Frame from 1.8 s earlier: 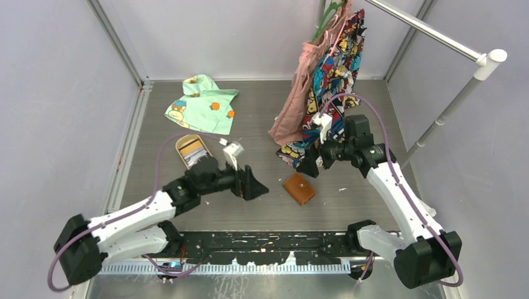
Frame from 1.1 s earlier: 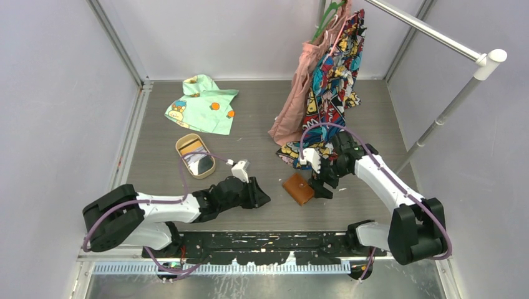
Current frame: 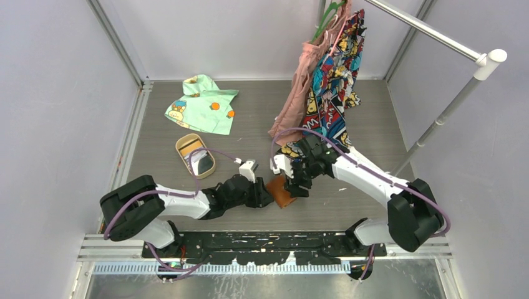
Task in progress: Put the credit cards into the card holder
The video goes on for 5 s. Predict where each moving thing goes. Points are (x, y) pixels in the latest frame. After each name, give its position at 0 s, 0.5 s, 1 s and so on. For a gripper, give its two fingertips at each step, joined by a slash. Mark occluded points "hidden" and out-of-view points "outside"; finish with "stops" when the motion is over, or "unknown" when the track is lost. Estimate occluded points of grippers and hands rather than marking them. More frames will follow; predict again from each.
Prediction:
brown leather card holder: (282, 192) (282, 192) (282, 192) (283, 192) (282, 193) (276, 195) (273, 195) (271, 195) (276, 194) stops
robot's left gripper: (266, 196)/(273, 197) (269, 195)/(273, 195) (271, 194)/(275, 193) (268, 188)/(272, 187) (264, 182)/(272, 181) (265, 186)/(277, 187) (264, 191)/(268, 191) (265, 194)/(265, 194) stops
robot's right gripper: (290, 196)/(289, 181) (285, 195)/(283, 182) (282, 191)/(281, 187) (285, 188)/(285, 188) (286, 187)/(286, 187) (280, 187)/(280, 186) (284, 187)/(284, 187) (282, 185)/(282, 185) (301, 186)/(301, 181) (280, 187)/(283, 174) (273, 197)/(279, 186)

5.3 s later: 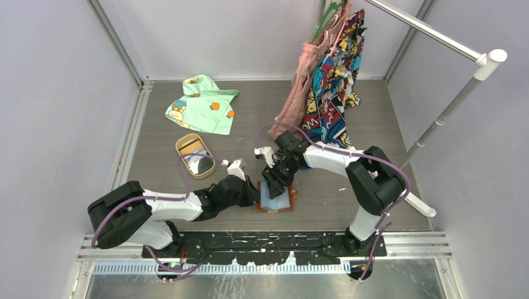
robot's left gripper: (262, 195)/(263, 195) (261, 195)/(262, 195) (261, 196)/(262, 196) (260, 196)/(261, 196) (259, 195)/(260, 195) (257, 195)/(260, 195) (245, 189)/(251, 188) (257, 199)/(259, 199) (262, 197)/(265, 197) (245, 181)/(251, 183) (207, 149)/(224, 149)
robot's right gripper: (271, 197)/(276, 190) (274, 194)/(281, 181) (266, 204)/(273, 188) (263, 202)/(272, 186) (265, 200)/(273, 186) (268, 197)/(276, 185) (268, 197)/(277, 185) (278, 185)/(284, 177) (274, 189)/(274, 188) (281, 190)/(281, 189) (272, 178)/(279, 159)

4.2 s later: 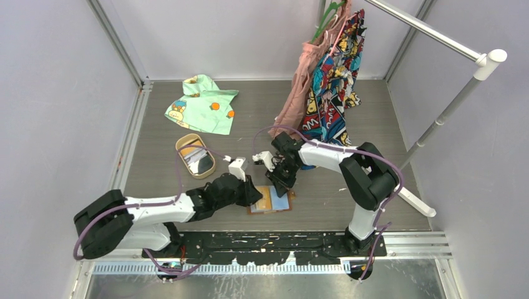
oval beige tray: (195, 156) (195, 156) (195, 156) (195, 156) (196, 157) (201, 160) (216, 161) (228, 157) (236, 151) stops
silver-white credit card: (196, 157) hidden hidden (196, 157) (196, 157) (200, 160) (215, 161) (228, 157) (237, 150) stops
robot's left gripper: (259, 193)/(262, 194) (228, 168)/(239, 169) (195, 144)/(212, 145) (194, 150)/(206, 156) (199, 156)/(209, 160) (206, 163)/(211, 165) (223, 163)/(228, 162) (245, 147)/(250, 145) (219, 132)/(230, 129) (209, 146)/(219, 142) (215, 145)/(217, 144)
robot's right gripper: (279, 195)/(279, 195) (281, 188)/(282, 186) (263, 164)/(270, 146) (264, 178)/(268, 163) (264, 180)/(268, 165) (265, 181)/(268, 166) (265, 181)/(269, 167) (266, 177)/(271, 163) (254, 163)/(264, 154) (232, 142)/(241, 143) (227, 147)/(236, 150)

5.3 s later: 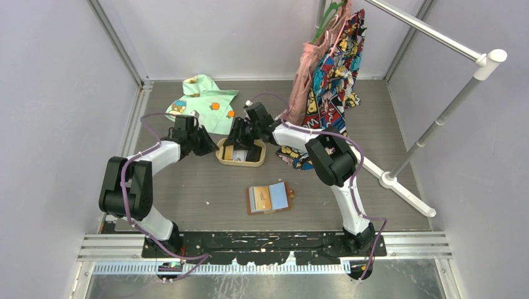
silver-white credit card: (241, 153) (242, 153) (243, 154) (244, 154) (243, 154) (244, 154) (246, 154) (247, 153) (249, 152) (250, 153) (251, 157)
robot's left gripper: (217, 149)/(218, 148) (221, 153)/(222, 152) (220, 156)/(221, 155) (214, 156)/(216, 155) (213, 158)/(216, 157) (213, 157)/(216, 156) (213, 157)/(216, 156) (214, 157)/(216, 156) (216, 157)/(226, 154) (230, 154)/(234, 157) (245, 156)/(246, 159)
robot's right gripper: (224, 146)/(231, 149) (226, 150)/(233, 152) (228, 154)/(229, 155) (231, 150)/(233, 151) (229, 150)/(233, 151) (237, 151)/(240, 152) (239, 152)/(242, 153) (242, 151)/(242, 151) (249, 140)/(249, 140) (253, 153)/(253, 153) (253, 155)/(253, 155)

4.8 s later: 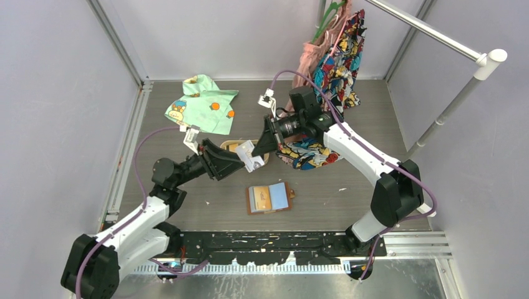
silver-white credit card: (250, 156) (252, 159) (259, 178) (264, 191) (264, 193) (263, 193) (263, 194) (264, 195) stops
robot's left gripper: (242, 156)/(244, 161) (247, 157)/(247, 157) (256, 177)/(256, 178) (259, 188)/(260, 188) (259, 190)/(259, 190) (259, 193)/(259, 193) (262, 195)/(262, 195) (263, 195)/(263, 195) (265, 196)/(265, 196) (266, 196)/(267, 196) (269, 196)/(270, 195)
robot's right gripper: (252, 154)/(252, 154) (256, 160)/(256, 157) (287, 187)/(284, 173) (287, 200)/(284, 193) (290, 200)/(287, 195) (290, 201)/(288, 197) (290, 201)/(288, 197) (290, 201)/(288, 197) (290, 201)/(288, 197) (290, 202)/(288, 198) (284, 201)/(282, 196)

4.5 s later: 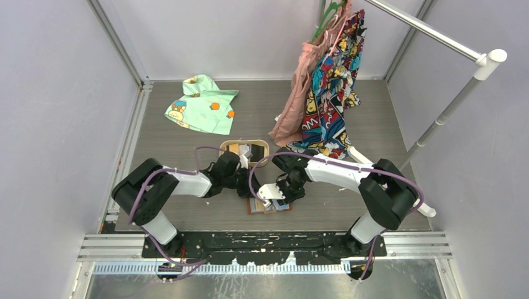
silver-white credit card: (265, 197) (266, 198) (267, 199) (270, 199) (274, 198) (276, 198) (271, 198) stops
robot's left gripper: (266, 196)/(267, 196) (269, 196)/(270, 195) (269, 196)/(270, 195) (269, 196)/(270, 195) (269, 195)/(272, 194) (267, 194)/(270, 193) (262, 194)/(266, 193) (251, 186)/(254, 186) (244, 195)/(247, 195) stops
robot's right gripper: (290, 202)/(288, 198) (283, 201)/(281, 196) (263, 208)/(263, 208) (262, 201)/(262, 201) (265, 199)/(265, 199) (273, 197)/(273, 196) (275, 194)/(274, 189) (268, 186)/(271, 183) (272, 188)/(276, 186) (272, 190)/(277, 189) (268, 189)/(271, 189)

